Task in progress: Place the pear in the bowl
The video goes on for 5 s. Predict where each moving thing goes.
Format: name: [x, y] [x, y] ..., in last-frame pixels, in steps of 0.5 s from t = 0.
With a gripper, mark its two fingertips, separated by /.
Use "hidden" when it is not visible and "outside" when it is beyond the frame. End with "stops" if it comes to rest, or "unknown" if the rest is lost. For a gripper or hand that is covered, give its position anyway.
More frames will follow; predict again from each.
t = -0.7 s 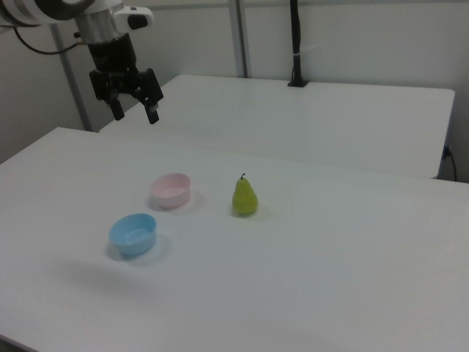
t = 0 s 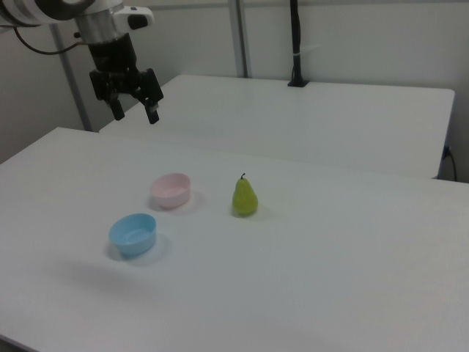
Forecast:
green pear: [245, 198] [245, 198] [245, 198] [245, 198] [245, 198] [245, 198] [244, 196] [241, 182] [226, 169] [192, 159] [184, 168]
gripper: [154, 121]/[123, 119] [162, 120]/[130, 118] [199, 138]/[168, 136] [230, 165]/[201, 162] [249, 183]/[221, 180] [255, 193]/[228, 190] [258, 204]/[232, 201] [257, 201]/[234, 198] [239, 174]/[217, 171] [201, 167]/[181, 162] [179, 174]/[160, 170]

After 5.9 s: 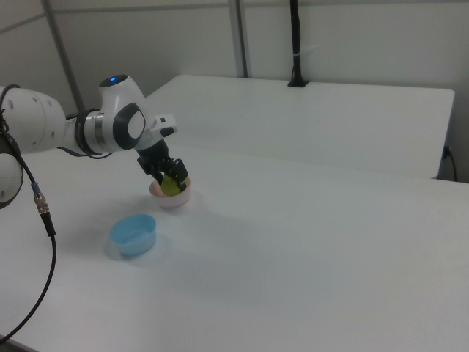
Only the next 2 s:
gripper: [183, 189]/[165, 185] [183, 186]/[161, 182] [178, 166]/[155, 162] [159, 143]/[133, 141] [152, 133]/[120, 129]

